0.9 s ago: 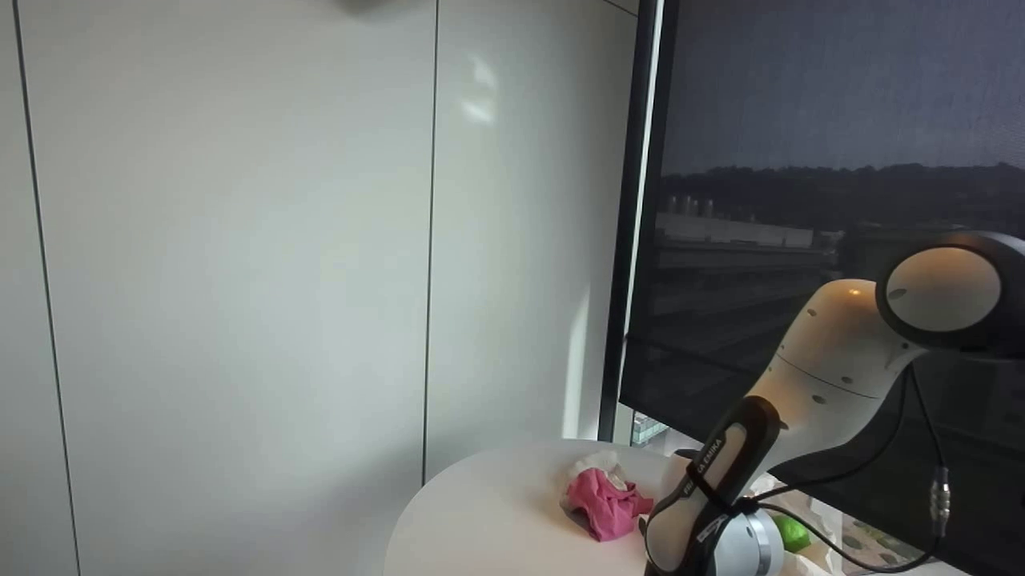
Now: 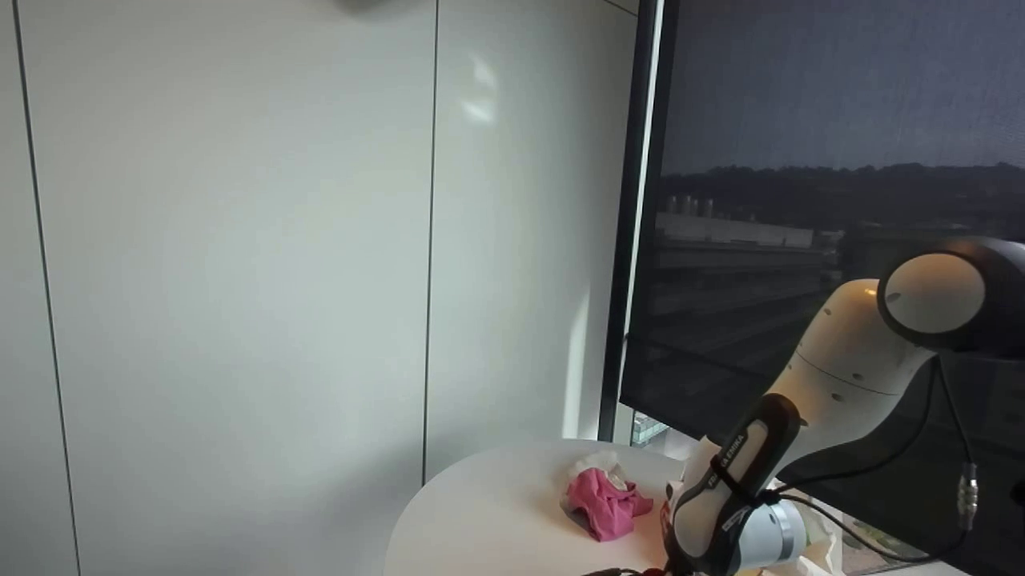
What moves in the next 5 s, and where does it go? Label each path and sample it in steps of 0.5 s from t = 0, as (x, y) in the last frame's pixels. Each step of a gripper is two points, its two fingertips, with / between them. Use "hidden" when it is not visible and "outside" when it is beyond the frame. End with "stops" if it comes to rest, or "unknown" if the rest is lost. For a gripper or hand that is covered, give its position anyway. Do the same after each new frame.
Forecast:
brown plush toy: hidden (692, 573) (707, 557) (720, 515) (735, 488) (761, 486) (785, 510) (779, 530) (781, 535) (787, 543) (788, 546)
gripper: outside (693, 544)/(687, 547) (703, 521)/(697, 523) (714, 476)/(708, 478) (729, 445)/(722, 446) (753, 448)/(746, 449) (777, 470)/(770, 470) (771, 495)/(762, 495) (779, 487)/(746, 489) (775, 499)/(758, 500) (761, 503)/(754, 503)

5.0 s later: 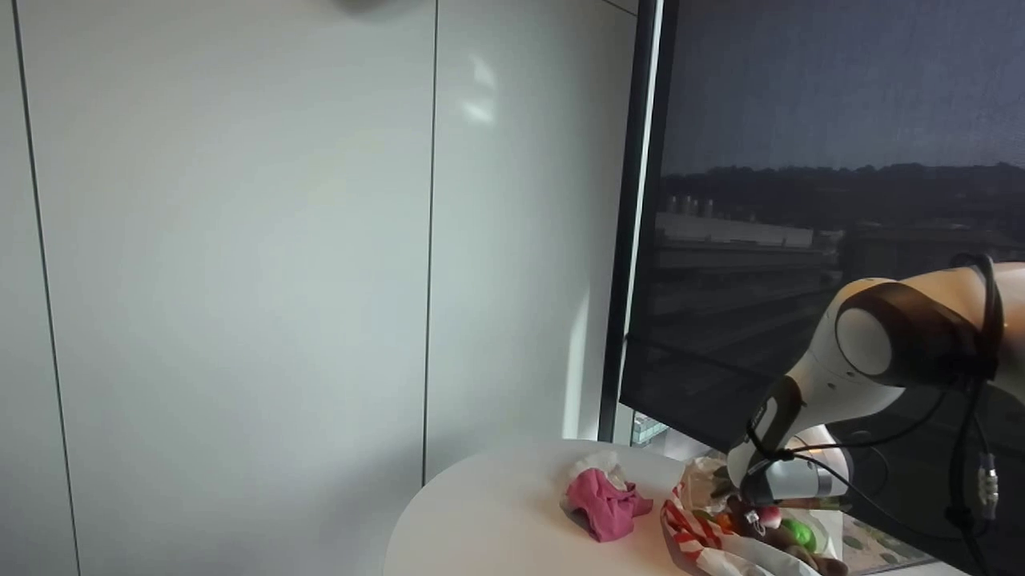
red toy fruit: (766, 514) (781, 512) (783, 530) (780, 539) hidden hidden hidden (776, 524) stops
gripper: (761, 503)/(754, 503) (781, 500)/(774, 500) (781, 530)/(774, 531) (768, 533)/(762, 535) (765, 542)/(751, 546) (762, 513)/(727, 522) (741, 521)/(704, 527) (749, 526)/(713, 532) (747, 537)/(712, 543) (739, 548)/(718, 551) (745, 558)/(739, 558)

